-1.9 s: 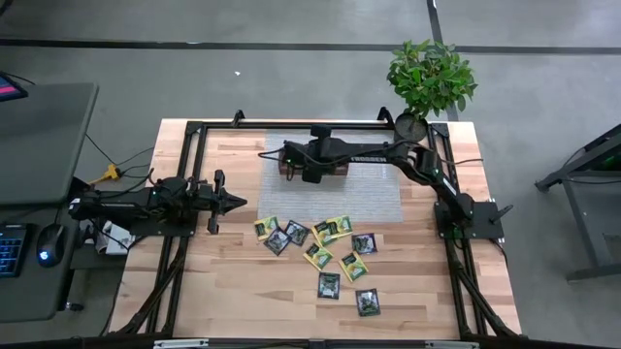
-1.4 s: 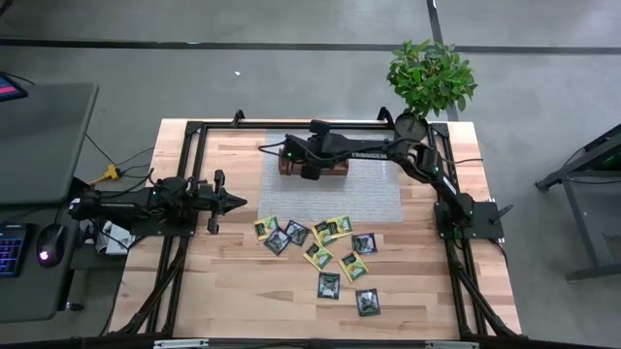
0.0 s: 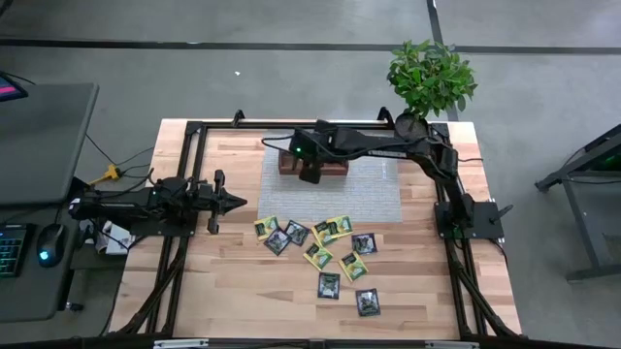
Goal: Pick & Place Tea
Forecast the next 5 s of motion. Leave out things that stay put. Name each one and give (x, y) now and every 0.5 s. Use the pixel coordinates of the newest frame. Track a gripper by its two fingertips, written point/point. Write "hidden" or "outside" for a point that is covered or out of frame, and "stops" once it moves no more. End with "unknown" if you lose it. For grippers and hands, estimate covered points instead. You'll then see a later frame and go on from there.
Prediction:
yellow tea bag: (353, 266) (353, 266) (353, 266) (353, 266) (353, 266) (353, 266) (351, 264) (350, 264) (345, 256) hidden hidden
robot's right gripper: (308, 159)/(311, 149) (308, 194)/(310, 185) (325, 225)/(326, 215) (349, 255)/(346, 245) (353, 263)/(348, 253) (352, 261)/(347, 251) (352, 262)/(350, 255) (350, 260)/(350, 260) (342, 252)/(342, 252) (338, 199)/(338, 199) (339, 153)/(339, 153)

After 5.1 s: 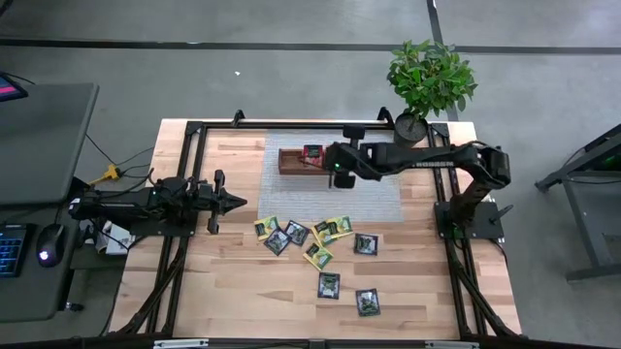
robot's right gripper: (338, 150)/(338, 150) (337, 149)/(337, 149) (337, 150)/(337, 150) (337, 151)/(338, 147) (336, 157)/(337, 150) (330, 202)/(329, 194) (330, 221)/(329, 214) (333, 225)/(332, 213) (330, 227)/(329, 215) stops

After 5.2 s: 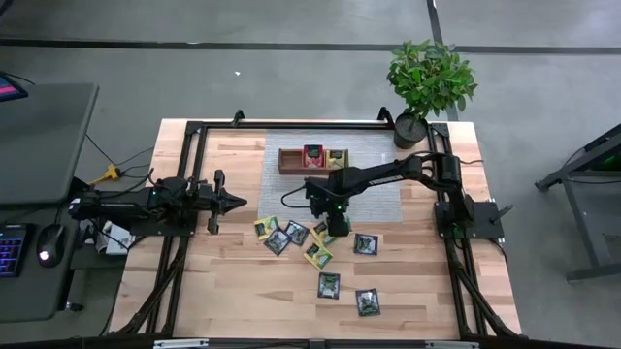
yellow tea bag: (339, 226) (338, 226) (335, 227) (331, 228) (321, 221) (316, 197) stops
robot's right gripper: (332, 226)/(331, 218) (331, 223)/(331, 220) (330, 221)/(330, 221) (329, 216)/(329, 216) (324, 206)/(324, 206) (328, 173)/(328, 173) (319, 196)/(319, 196) (312, 190)/(312, 189) (315, 196)/(310, 188) (315, 196)/(310, 185) (314, 204)/(310, 195)

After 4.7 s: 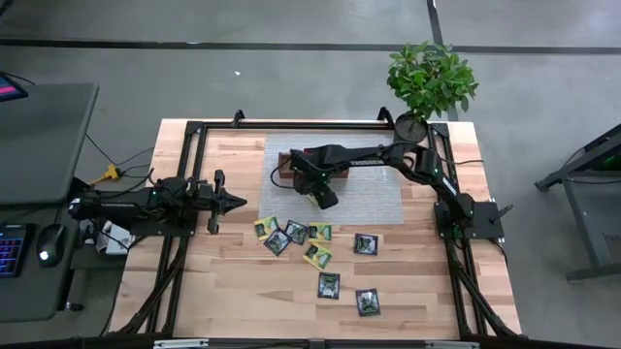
robot's right gripper: (315, 199)/(310, 189) (313, 204)/(310, 196) (312, 197)/(311, 197) (304, 189)/(304, 189) (310, 168)/(310, 168) (324, 157)/(324, 157) (335, 160)/(335, 160) (331, 152)/(331, 152) (330, 153)/(330, 153) stops

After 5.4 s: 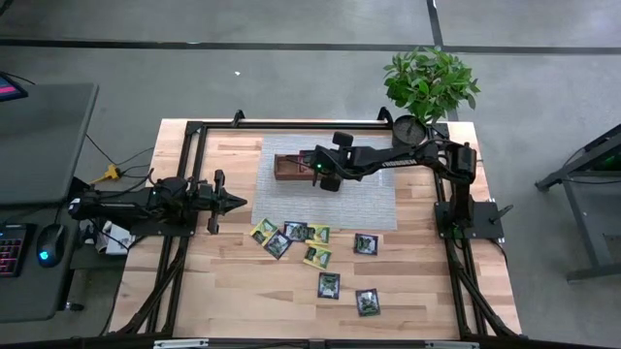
robot's right gripper: (329, 158)/(329, 158) (330, 157)/(333, 148) (312, 184)/(311, 172) (307, 217)/(302, 207) (309, 252)/(301, 245) (312, 260)/(304, 253) (316, 261)/(308, 254) (316, 260)/(312, 258) (307, 252)/(307, 252) (299, 218)/(299, 218) (316, 173)/(316, 173)

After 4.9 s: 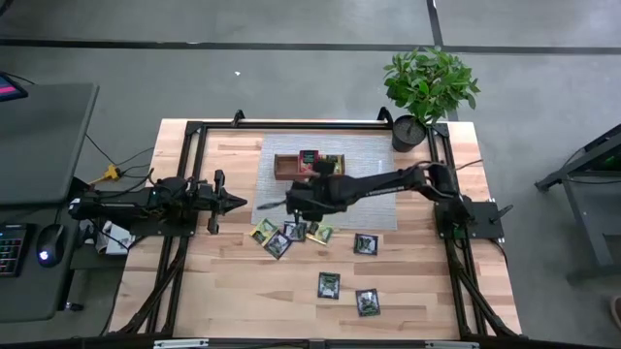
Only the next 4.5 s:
robot's right gripper: (313, 180)/(313, 180) (323, 159)/(323, 159) (332, 158)/(332, 158) (330, 151)/(330, 151) (328, 150)/(328, 150) (328, 153)/(328, 153) (328, 158)/(328, 155) (328, 159)/(330, 149) (326, 162)/(329, 153) (316, 206)/(315, 196)

